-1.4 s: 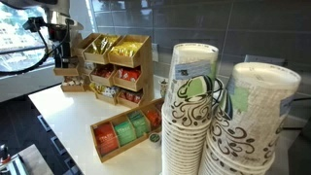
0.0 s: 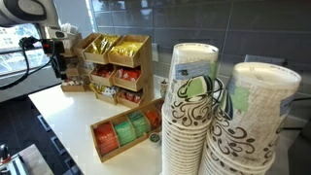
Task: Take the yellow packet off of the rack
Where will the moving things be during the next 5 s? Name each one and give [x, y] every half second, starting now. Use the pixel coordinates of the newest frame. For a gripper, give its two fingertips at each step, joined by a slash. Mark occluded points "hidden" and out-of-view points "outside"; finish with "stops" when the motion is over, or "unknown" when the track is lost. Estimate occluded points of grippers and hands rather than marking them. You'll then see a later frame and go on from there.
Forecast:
gripper: [65, 80]/[60, 78] [65, 79]/[60, 78] [65, 80]/[60, 78] [63, 83]/[61, 81] [66, 86]/[67, 82] [68, 85]/[68, 81] [78, 87]/[78, 81] [82, 88]/[83, 82] [84, 89]/[86, 82] [86, 89]/[89, 82] [90, 87]/[91, 85]

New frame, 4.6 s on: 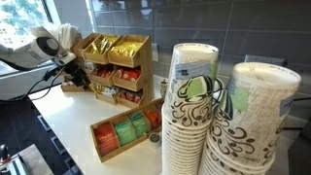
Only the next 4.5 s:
yellow packet: [95, 89] [95, 89] [95, 89] [96, 90] [96, 90] [93, 88] [84, 85] [79, 93] [80, 103] [83, 106]
gripper: [87, 89]/[89, 83] [90, 87]/[91, 85] [89, 88]/[91, 82] [91, 88]/[92, 85] [92, 87]/[92, 87] [88, 84]/[88, 84] [79, 83]/[79, 83] [73, 90]/[73, 90] [75, 100]/[75, 100] [79, 104]/[79, 103]

